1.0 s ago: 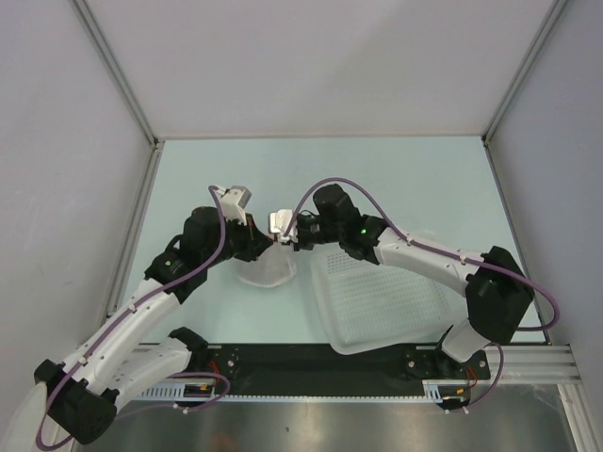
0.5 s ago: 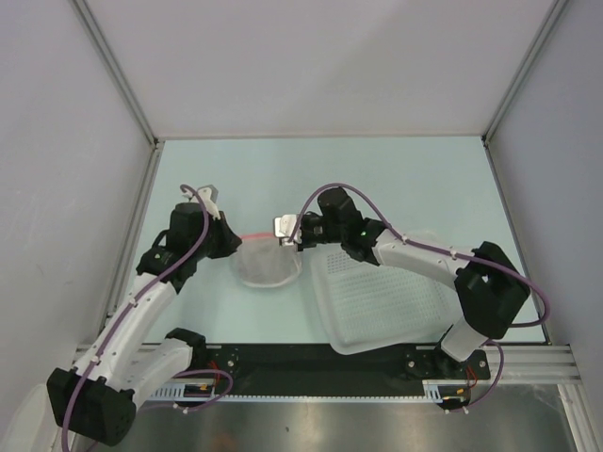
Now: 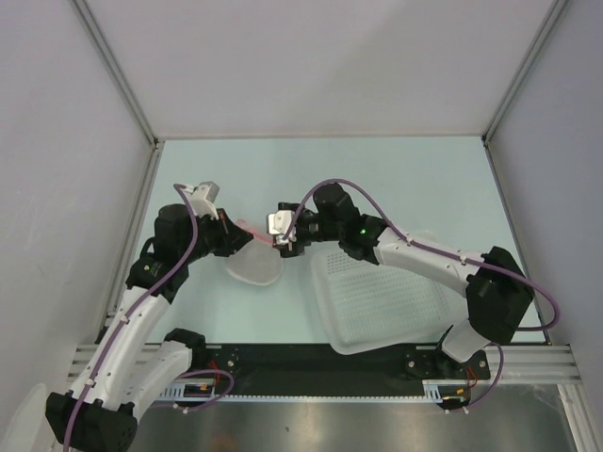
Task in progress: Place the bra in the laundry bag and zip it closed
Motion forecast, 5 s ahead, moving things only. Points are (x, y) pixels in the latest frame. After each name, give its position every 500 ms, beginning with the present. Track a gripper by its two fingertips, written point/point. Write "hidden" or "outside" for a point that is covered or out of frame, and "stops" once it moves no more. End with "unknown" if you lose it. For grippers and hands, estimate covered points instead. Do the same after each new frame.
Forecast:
white mesh laundry bag with pink zipper: (253, 254) (262, 265) (265, 257) (262, 254) (257, 256) (259, 257) (261, 250) (253, 250) (253, 256) (255, 255) (238, 254)
robot's left gripper: (251, 235)/(251, 235) (249, 236)/(249, 236) (230, 234)/(230, 234) (233, 220)/(233, 220) (236, 225)/(236, 225) (229, 232)/(229, 232) (229, 226)/(229, 226) (242, 227)/(242, 227) (240, 229)/(240, 229) (216, 235)/(216, 235) (223, 228)/(223, 228)
robot's right gripper: (272, 244)/(271, 218) (263, 239)/(263, 239) (287, 239)/(288, 220) (281, 241)/(284, 207) (249, 241)/(249, 228) (264, 231)/(264, 231) (280, 240)/(283, 210) (246, 231)/(245, 207) (248, 231)/(248, 231) (280, 225)/(280, 225) (263, 242)/(263, 214)

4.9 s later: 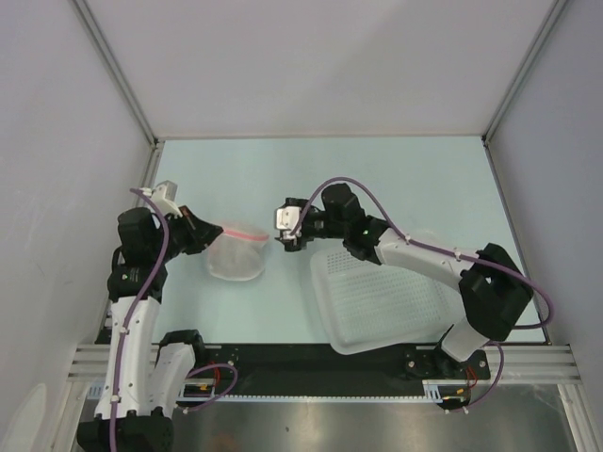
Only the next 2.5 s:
white mesh laundry bag with pink zipper: (237, 252) (241, 258) (246, 260) (250, 250) (245, 222) (246, 227)
robot's left gripper: (221, 228)/(221, 228) (226, 228)/(226, 228) (225, 228)/(225, 228) (224, 223)/(224, 223) (216, 197)/(228, 194) (242, 257)/(260, 259)
robot's right gripper: (275, 237)/(275, 212) (243, 244)/(242, 223) (244, 233)/(244, 233) (253, 220)/(253, 220) (258, 225)/(265, 194) (301, 262)/(329, 249)

